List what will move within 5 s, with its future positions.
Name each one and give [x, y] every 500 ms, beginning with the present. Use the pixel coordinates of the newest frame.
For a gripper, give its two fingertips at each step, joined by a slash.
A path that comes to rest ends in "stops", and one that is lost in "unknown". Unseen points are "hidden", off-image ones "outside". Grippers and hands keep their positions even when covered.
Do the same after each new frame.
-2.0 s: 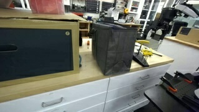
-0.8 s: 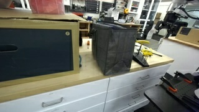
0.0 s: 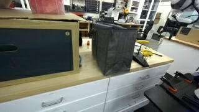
gripper: [168, 40]/[159, 38] [164, 38]/[156, 38] [162, 38]/[154, 39] [161, 41]/[154, 42] [157, 44]/[152, 46] [152, 45]/[150, 47] [150, 46]/[149, 48] [150, 47]/[149, 50] [148, 47]/[147, 50] [147, 51]/[148, 54] [147, 47]/[148, 51]

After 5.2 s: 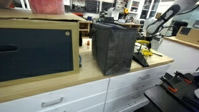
yellow T-handle hex key: [151, 52] [151, 52] [151, 52] [151, 52] [151, 52] [151, 52] [150, 51] [148, 49] [147, 49] [146, 50] [145, 50]
gripper: [147, 47]/[149, 51] [147, 49]/[149, 52] [147, 51]/[148, 52] [146, 50]/[148, 53] [147, 51]/[147, 52] [146, 51]/[147, 52] [147, 51]/[147, 51] [146, 48]/[146, 48] [143, 48]/[144, 48] [140, 51]/[141, 52] [140, 51]/[141, 53]

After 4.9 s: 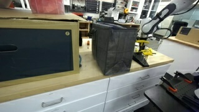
yellow T-handle hex key: [145, 50] [145, 50] [145, 50] [147, 50] [148, 51] [150, 51] [151, 52] [151, 53] [150, 53] [149, 53] [146, 51]
gripper: [140, 51]/[141, 53] [141, 52]/[141, 52] [140, 51]/[140, 51] [139, 47]/[139, 48] [141, 46]/[141, 47] [147, 50]/[147, 51] [148, 52]/[148, 53] [147, 50]/[147, 54] [145, 50]/[145, 54] [144, 51]/[144, 52] [141, 50]/[141, 51]

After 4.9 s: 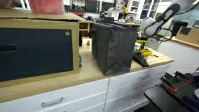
yellow T-handle hex key: [147, 52] [145, 49] [146, 45] [142, 41] [138, 33] [135, 26] [132, 23] [129, 25] [129, 29] hidden hidden
gripper: [142, 50]/[142, 51] [141, 47]/[141, 48] [143, 42]/[143, 43] [140, 37]/[140, 38] [137, 29]/[137, 30] [135, 22]/[135, 22] [132, 19]/[132, 19] [129, 23]/[129, 23] [130, 27]/[130, 27] [132, 35]/[131, 35] [131, 38]/[130, 38]

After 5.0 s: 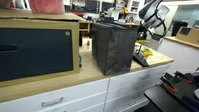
gripper: [131, 38]/[130, 38] [131, 41]/[130, 42] [132, 41]/[131, 42] [135, 41]/[135, 41] [140, 34]/[140, 34] [146, 26]/[146, 27] [154, 33]/[154, 33] [144, 41]/[144, 41] [138, 43]/[138, 43] [135, 43]/[135, 43] [136, 40]/[136, 40]

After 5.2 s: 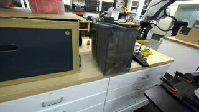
gripper: [137, 37]/[137, 37] [139, 32]/[139, 32] [138, 30]/[138, 30] [136, 30]/[136, 30] [136, 29]/[134, 29] [137, 30]/[132, 30] [133, 34]/[128, 35] [131, 36]/[129, 36] [131, 36]/[130, 36] [131, 36]/[130, 36] [133, 34]/[132, 34]

